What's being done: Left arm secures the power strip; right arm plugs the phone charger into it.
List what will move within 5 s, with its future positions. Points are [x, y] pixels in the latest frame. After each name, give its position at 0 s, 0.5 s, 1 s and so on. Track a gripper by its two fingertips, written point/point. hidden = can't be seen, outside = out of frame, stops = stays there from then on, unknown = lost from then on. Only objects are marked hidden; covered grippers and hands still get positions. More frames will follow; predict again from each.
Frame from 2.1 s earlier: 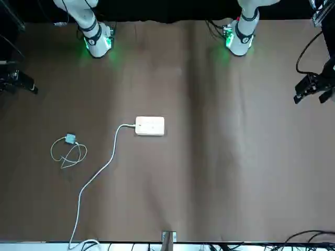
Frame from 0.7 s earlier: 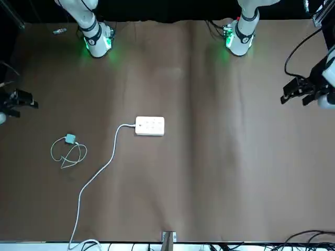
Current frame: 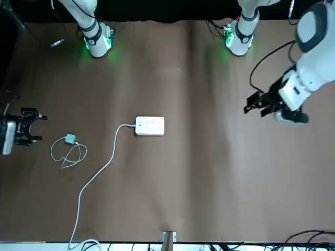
left gripper: [47, 118]/[42, 139] [54, 127]/[53, 149] [59, 130]/[57, 150] [63, 130]/[61, 150] [66, 130]/[65, 149] [70, 130]/[68, 149] [72, 129]/[70, 147] [71, 130]/[69, 147] [72, 132]/[70, 145] [73, 134]/[70, 144] [72, 136]/[70, 146]
right gripper: [245, 112]/[262, 116] [217, 120]/[231, 123] [197, 129]/[210, 132] [186, 131]/[196, 134] [177, 130]/[186, 133] [169, 130]/[175, 131] [161, 128]/[164, 129] [159, 128]/[161, 129] [155, 125]/[157, 127] stops

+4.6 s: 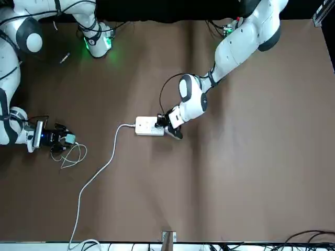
white phone charger with cable: [70, 139] [70, 142] [66, 144] [56, 142] [54, 139] [65, 137] [82, 134] [100, 131] [110, 129] [120, 127] [129, 124]
left gripper: [73, 134]/[70, 144] [72, 137]/[70, 146] [68, 139]/[65, 148] [59, 136]/[57, 147] [57, 133]/[54, 145] [68, 131]/[64, 142] [86, 129]/[81, 138] [104, 126]/[98, 134] [115, 124]/[110, 131] [126, 122]/[123, 128] [136, 120]/[135, 125]

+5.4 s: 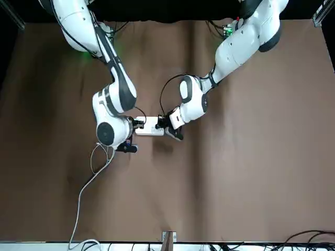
white phone charger with cable: [137, 124] [140, 124] [143, 124] [147, 123] stops
left gripper: [143, 122]/[142, 128] [147, 122]/[146, 127] [150, 122]/[149, 128] [154, 121]/[153, 126] stops

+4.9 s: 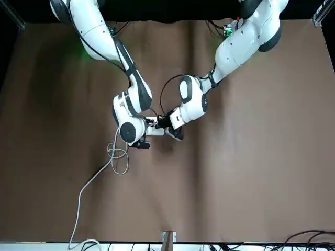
left gripper: [154, 121]/[153, 126] [154, 121]/[153, 126] [155, 120]/[153, 126] [155, 119]/[154, 124] [155, 120]/[154, 125] [154, 121]/[153, 126] [138, 127]/[137, 134] [91, 137]/[89, 143] [45, 122]/[44, 127] [35, 108]/[34, 113] [38, 97]/[37, 102]
right gripper: [155, 127]/[158, 128] [155, 127]/[158, 128] [155, 127]/[158, 128] [155, 127]/[158, 128] [155, 127]/[158, 128] [155, 127]/[158, 128] [155, 127]/[158, 128] [155, 128]/[158, 130] [155, 131]/[157, 132] [166, 135]/[169, 137] [182, 140]/[185, 142]

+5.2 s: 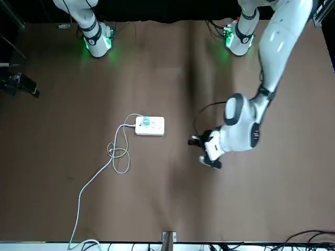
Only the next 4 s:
right gripper: [188, 142]/[192, 144] [225, 139]/[237, 141] [261, 137]/[282, 138] [286, 131]/[312, 132] [286, 117]/[313, 117] [287, 104]/[313, 103] [289, 101]/[314, 99] [287, 101]/[312, 100] [288, 107]/[314, 106]

